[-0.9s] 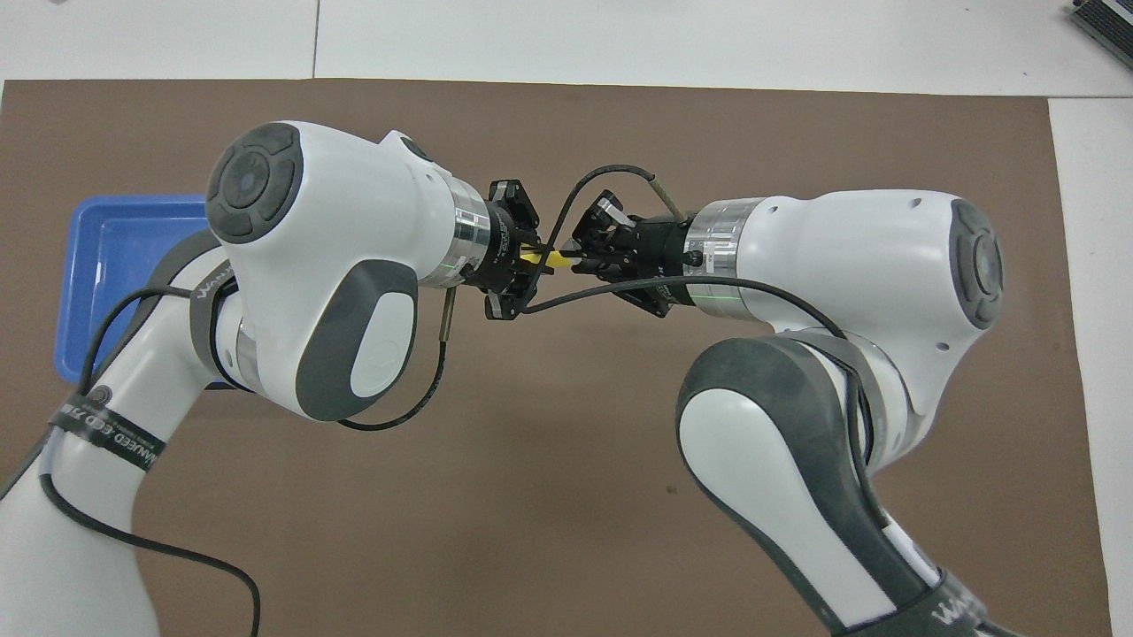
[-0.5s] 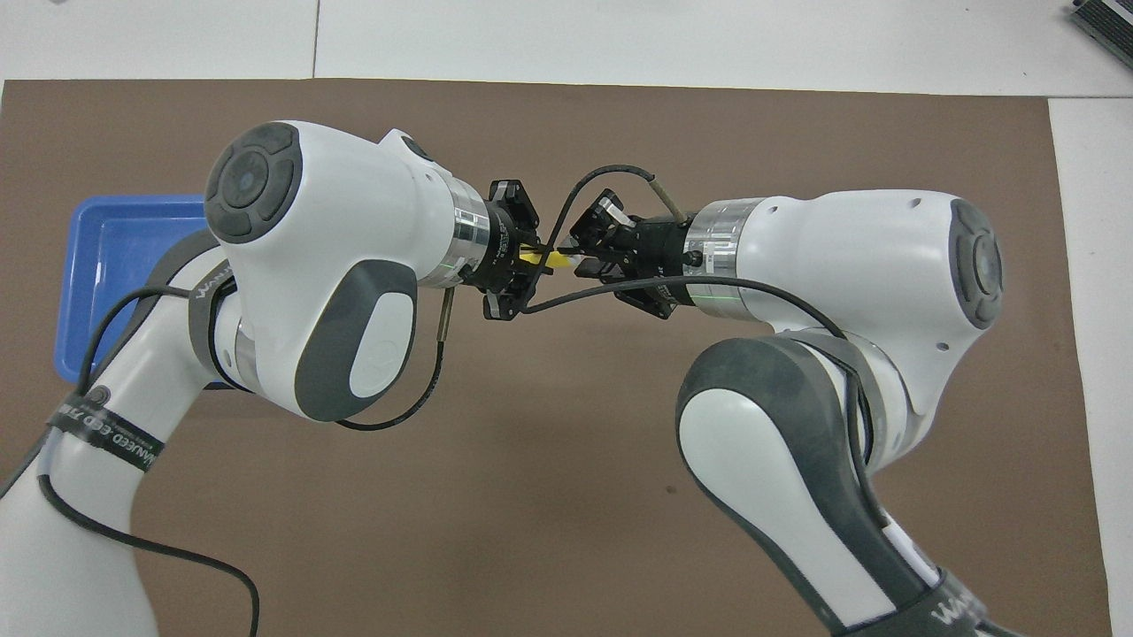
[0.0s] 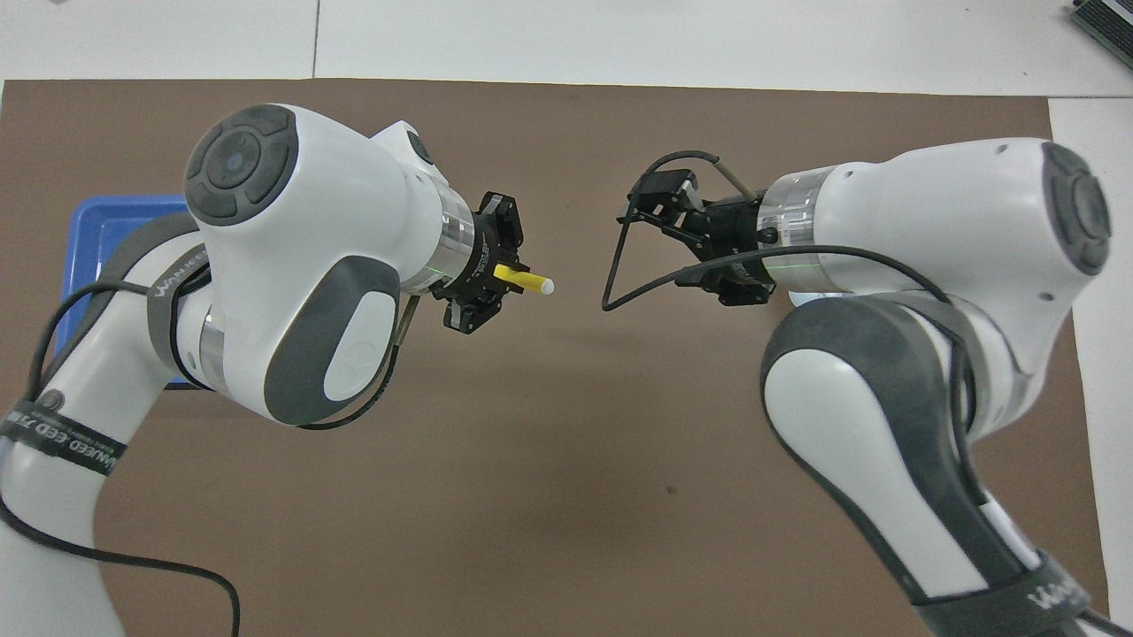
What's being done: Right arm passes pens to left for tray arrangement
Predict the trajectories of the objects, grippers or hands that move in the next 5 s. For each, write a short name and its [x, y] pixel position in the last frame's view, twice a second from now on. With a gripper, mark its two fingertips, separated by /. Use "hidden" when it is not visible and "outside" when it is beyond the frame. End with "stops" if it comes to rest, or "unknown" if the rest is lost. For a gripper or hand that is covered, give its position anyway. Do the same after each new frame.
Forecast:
yellow pen: [506, 274] [390, 288] [273, 281] [168, 278] [129, 267] [139, 269] stops
robot's left gripper: [517, 268]/[512, 283] [406, 286]/[396, 297] [288, 284]/[275, 292] [169, 280]/[155, 284] [126, 271]/[112, 272] [141, 270]/[129, 270] [143, 270]/[131, 271] [157, 269]/[102, 271] [119, 257]/[46, 258] [135, 281]/[56, 284] [153, 283]/[61, 291]
robot's right gripper: [685, 273]/[632, 216] [882, 262]/[815, 225] [1012, 280]/[931, 253] [1012, 280]/[926, 270] [1031, 301]/[942, 291] stops

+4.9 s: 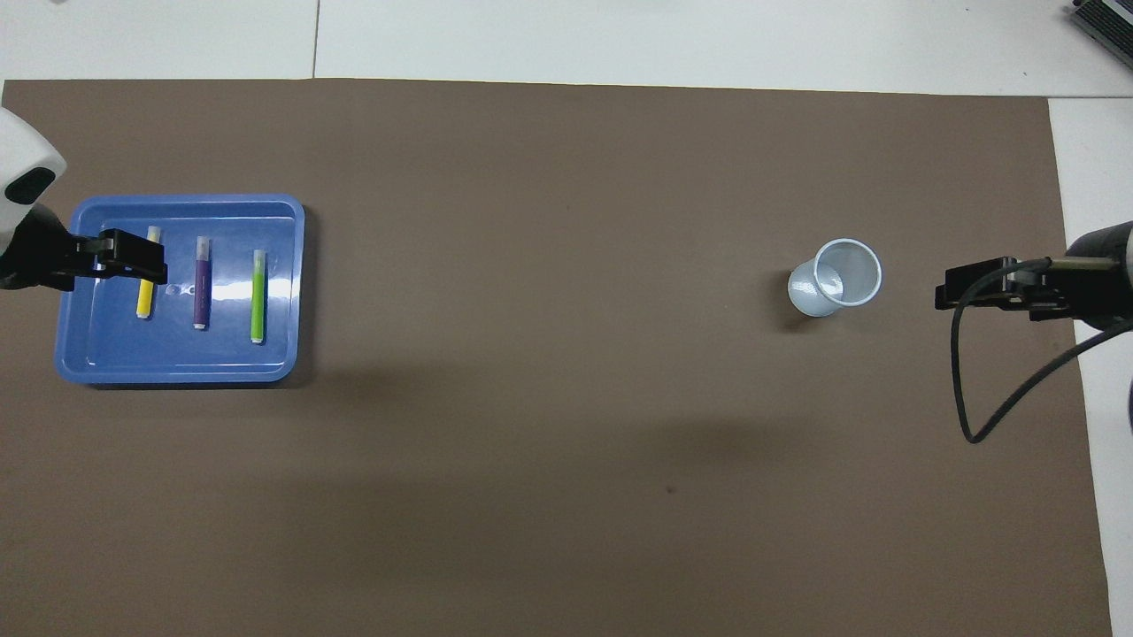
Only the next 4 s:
robot's left gripper: [156, 273]/[67, 281] [175, 291]/[77, 304] [188, 277]/[95, 293] [192, 276]/[99, 290] [187, 274]/[94, 288] [185, 274]/[91, 288] [189, 274]/[95, 288] stops

